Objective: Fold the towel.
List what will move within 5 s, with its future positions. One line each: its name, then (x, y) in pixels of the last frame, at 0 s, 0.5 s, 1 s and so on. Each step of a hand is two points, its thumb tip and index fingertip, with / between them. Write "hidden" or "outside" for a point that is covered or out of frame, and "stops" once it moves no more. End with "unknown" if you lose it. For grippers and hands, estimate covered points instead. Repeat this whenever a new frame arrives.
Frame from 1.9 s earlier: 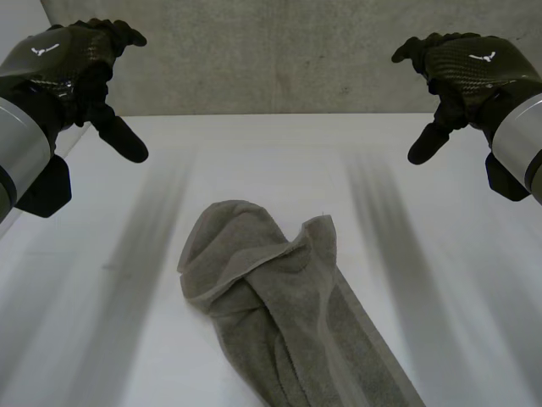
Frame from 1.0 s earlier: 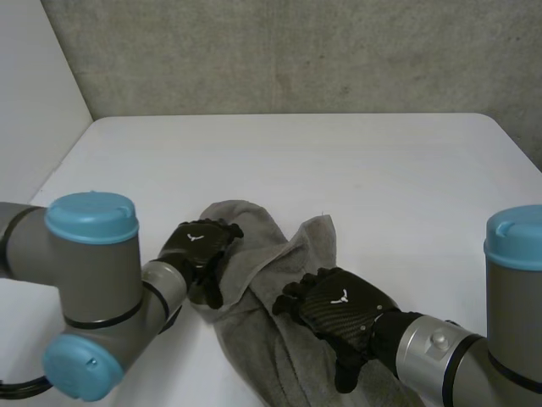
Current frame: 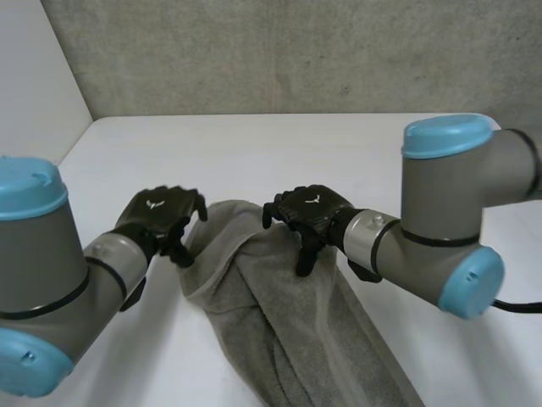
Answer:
gray towel: (291, 315) (293, 315) (294, 308) (284, 281) (258, 226) (259, 248) (258, 262) stops
left robot hand: (188, 262)/(203, 218) (182, 318)/(203, 254) (187, 259)/(200, 226) (197, 246)/(208, 228) (215, 290)/(231, 270) (217, 342)/(237, 315) (215, 379)/(238, 348) (209, 385)/(232, 355) (207, 381)/(227, 352) stops
right robot hand: (302, 272)/(267, 225) (290, 262)/(258, 215) (295, 227)/(274, 198) (313, 217)/(298, 199) (350, 237)/(332, 225) (346, 245)/(307, 211) (333, 260)/(284, 219) (313, 277)/(273, 250) (308, 270)/(282, 254) (312, 266)/(286, 250) (315, 263)/(291, 247)

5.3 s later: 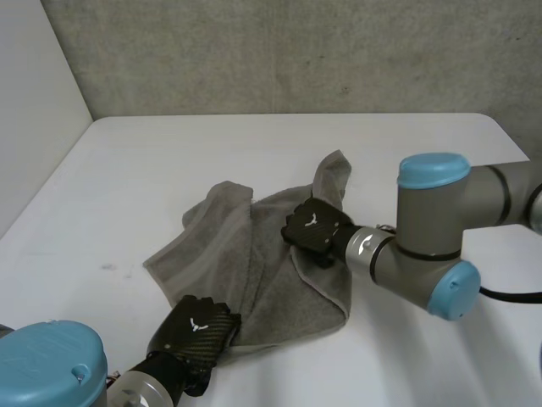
gray towel: (257, 263) (279, 213) (284, 143) (288, 73) (292, 82) (295, 144) (298, 206) (299, 231) (299, 231) (299, 231) (294, 225)
left robot hand: (206, 376)/(224, 350) (172, 242)/(186, 221) (159, 149)/(171, 130) (145, 55)/(156, 39) (143, 65)/(157, 42) (149, 146)/(168, 107) (154, 226)/(180, 172) (157, 263)/(184, 204) (158, 270)/(184, 215) stops
right robot hand: (318, 260)/(294, 246) (418, 132)/(401, 111) (437, 92)/(422, 71) (457, 52)/(444, 31) (466, 80)/(451, 55) (467, 152)/(450, 122) (469, 225)/(449, 189) (443, 279)/(420, 238) (400, 321)/(374, 275) (391, 306)/(372, 277) (423, 264)/(407, 246)

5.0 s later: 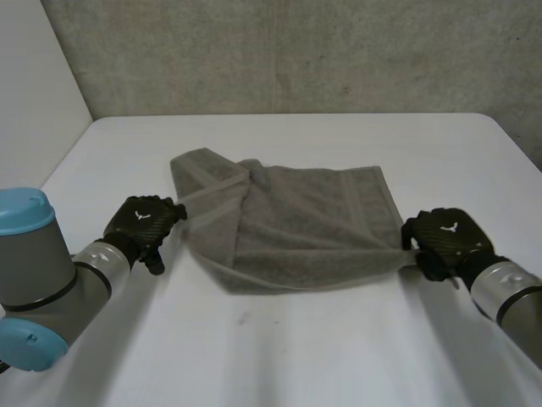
gray towel: (294, 225) (304, 229) (304, 229) (301, 226) (285, 236) (282, 246) (282, 246) (281, 251) (281, 252) stops
left robot hand: (158, 270)/(184, 216) (187, 255)/(213, 215) (200, 249)/(222, 220) (182, 224)/(197, 209) (121, 244)/(138, 227) (123, 260)/(138, 245) (125, 254)/(140, 232) (117, 275)/(134, 250) (113, 281)/(128, 262) (95, 289)/(112, 270) (89, 278)/(106, 260)
right robot hand: (423, 264)/(407, 246) (445, 265)/(431, 250) (444, 267)/(429, 253) (445, 264)/(429, 250) (442, 267)/(421, 256) (417, 266)/(398, 254) (408, 261)/(390, 248) (406, 274)/(388, 260) (405, 278)/(388, 264) (423, 280)/(404, 266) (432, 278)/(412, 265)

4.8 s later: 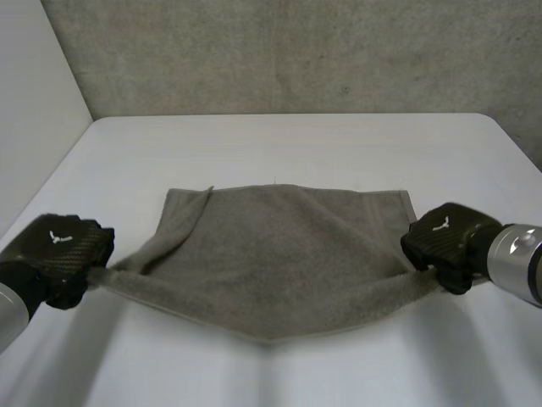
gray towel: (279, 259) (287, 249) (288, 240) (289, 231) (298, 241) stops
left robot hand: (77, 295)/(97, 274) (104, 258)/(118, 242) (109, 261)/(121, 245) (113, 263)/(125, 246) (117, 252)/(128, 236) (121, 249)/(131, 234) (120, 240)/(131, 224) (116, 236)/(126, 220) (112, 234)/(122, 218) (114, 239)/(125, 223) (115, 241)/(125, 225)
right robot hand: (444, 281)/(422, 267) (419, 273)/(401, 260) (426, 264)/(409, 251) (434, 258)/(416, 242) (456, 288)/(416, 230) (440, 330)/(397, 269) (369, 337)/(328, 277) (380, 329)/(345, 275) (406, 321)/(377, 275) (457, 338)/(431, 297) (448, 328)/(423, 291)

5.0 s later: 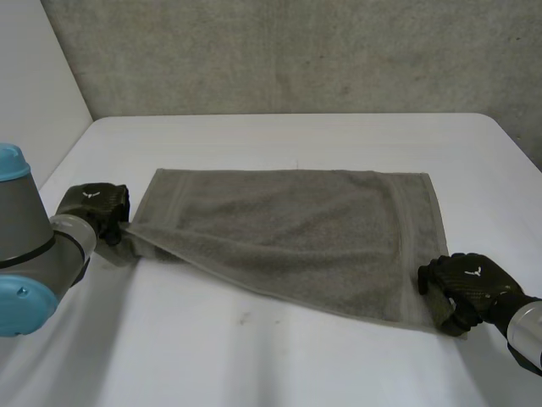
gray towel: (297, 240) (297, 240) (297, 239) (294, 233) (297, 245) (300, 258) (301, 254) (303, 243) (306, 231) stops
left robot hand: (115, 241)/(125, 225) (116, 242)/(126, 226) (116, 242)/(126, 226) (116, 244)/(126, 227) (109, 286)/(121, 266) (111, 297)/(124, 278) (127, 267)/(139, 246) (147, 237)/(158, 208) (168, 206)/(177, 170) (157, 198)/(170, 136) (155, 259)/(173, 188)
right robot hand: (448, 328)/(423, 291) (446, 329)/(423, 293) (446, 323)/(425, 290) (450, 302)/(433, 276) (477, 283)/(459, 264) (492, 281)/(472, 264) (483, 268)/(464, 246) (469, 244)/(452, 212) (454, 220)/(440, 178) (489, 165)/(474, 95) (459, 259)/(436, 217)

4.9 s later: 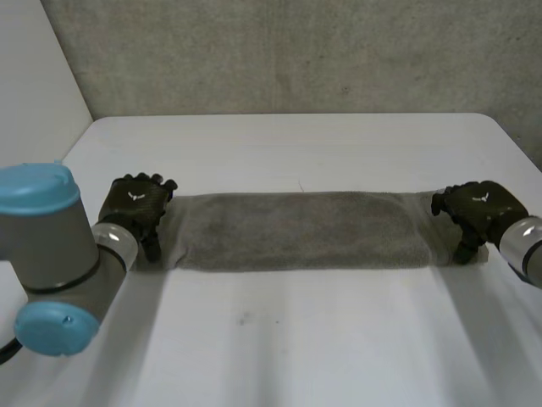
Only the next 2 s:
gray towel: (306, 231) (306, 231) (347, 239) (349, 243) (315, 242)
right robot hand: (460, 259)/(435, 212) (455, 262)/(438, 236) (460, 203)/(445, 179) (384, 213)/(366, 186) (264, 280)/(240, 249)

